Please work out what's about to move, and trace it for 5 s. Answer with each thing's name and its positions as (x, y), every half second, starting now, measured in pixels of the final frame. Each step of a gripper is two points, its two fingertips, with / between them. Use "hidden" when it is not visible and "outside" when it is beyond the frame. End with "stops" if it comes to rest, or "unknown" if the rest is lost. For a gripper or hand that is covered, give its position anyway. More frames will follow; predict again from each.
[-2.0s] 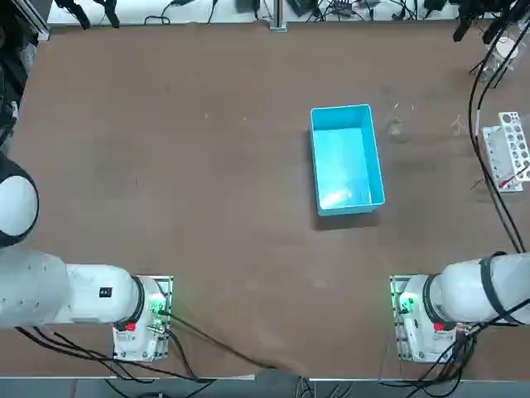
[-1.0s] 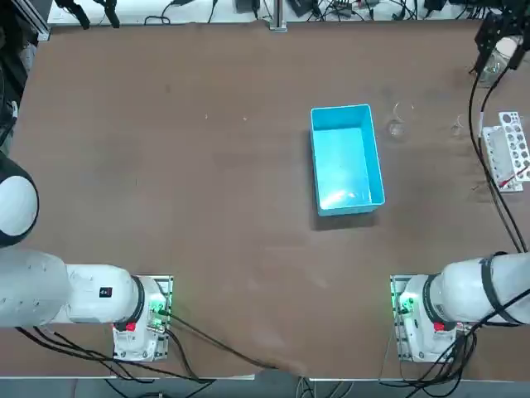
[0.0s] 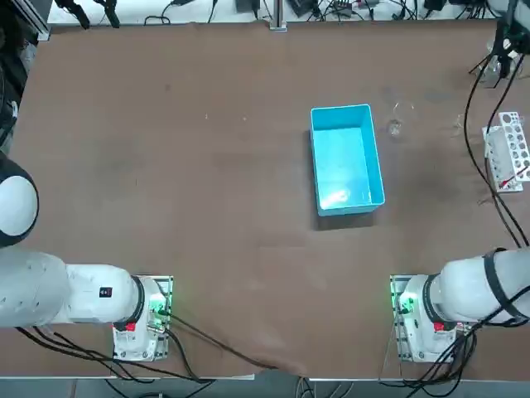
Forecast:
right gripper: (503, 78)/(528, 70) (500, 97)/(526, 84) (497, 124)/(520, 108) (496, 142)/(516, 123) (496, 151)/(515, 131) (499, 150)/(518, 130) (503, 148)/(521, 128) (505, 146)/(522, 126) stops

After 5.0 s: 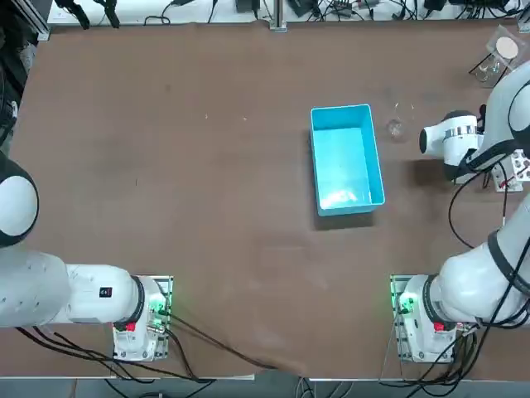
right gripper: (507, 144)/(523, 124) (510, 138)/(520, 128) (511, 136)/(519, 129) (513, 134)/(518, 129) (513, 134)/(518, 129) (514, 130)/(519, 125) (519, 124)/(524, 119) (523, 116)/(528, 111) (525, 96)/(528, 91) (510, 75)/(515, 70) (468, 68)/(473, 63)

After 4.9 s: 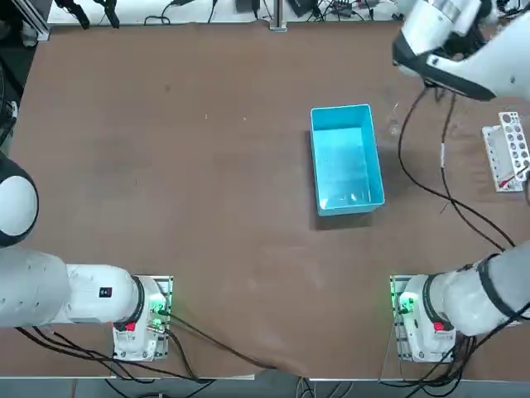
clear glass test tube: hidden hidden (422, 88) (418, 92) (414, 97) (410, 102) (407, 107) (405, 112) (405, 118) (404, 123) (404, 123)
right gripper: (475, 66)/(480, 61) (447, 75)/(452, 70) (441, 90)/(446, 85) (436, 93)/(441, 88) (432, 95)/(437, 90) (426, 102)/(431, 97) (422, 107)/(427, 102) (419, 112)/(424, 106) (419, 114)/(424, 99) (422, 111)/(429, 88) (433, 97)/(443, 72)

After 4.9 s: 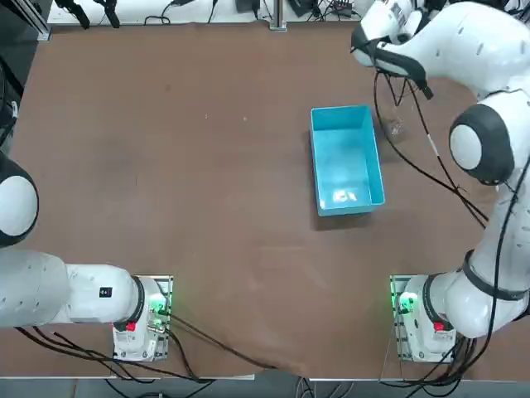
right gripper: (430, 99)/(440, 75) (442, 91)/(454, 66) (462, 93)/(475, 67) (487, 108)/(501, 84) (502, 130)/(514, 107) (510, 153)/(521, 130) (516, 169)/(526, 147) (522, 175)/(528, 154) (528, 177)/(528, 157) stops

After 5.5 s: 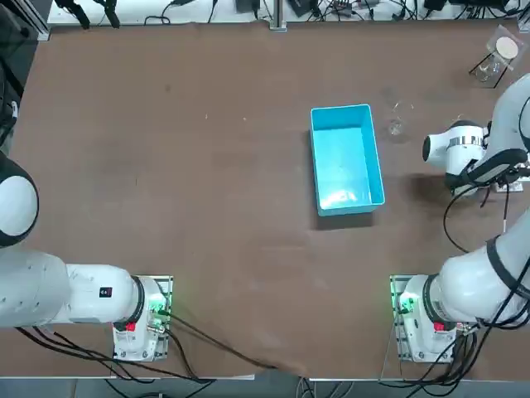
thin red spoon: (513, 177) (513, 177) (513, 177) (515, 177) (517, 176) (519, 172) (522, 170) (523, 168) (525, 167) (527, 166) hidden
right gripper: (528, 172)/(528, 163) (527, 171)/(528, 166) (527, 171)/(528, 167) (527, 170)/(528, 166) (527, 168)/(528, 164) (527, 165)/(528, 161) (528, 163)/(528, 158) (528, 161)/(528, 157) (528, 160)/(528, 156) outside (524, 126)/(528, 122)

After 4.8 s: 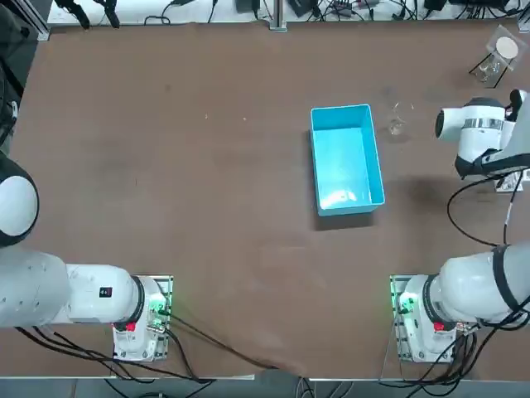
thin red spoon: hidden hidden (484, 101) (476, 88) (473, 94) (476, 103) (479, 112) (477, 111) (474, 110) (468, 118) (468, 119)
right gripper: outside (519, 118)/(522, 114) (499, 89)/(502, 85) (490, 78)/(493, 74) (486, 84)/(489, 80) (489, 94)/(492, 89) (491, 103)/(494, 99) (490, 103)/(494, 99) (490, 104)/(494, 95) (490, 108)/(496, 91) (493, 104)/(501, 83)

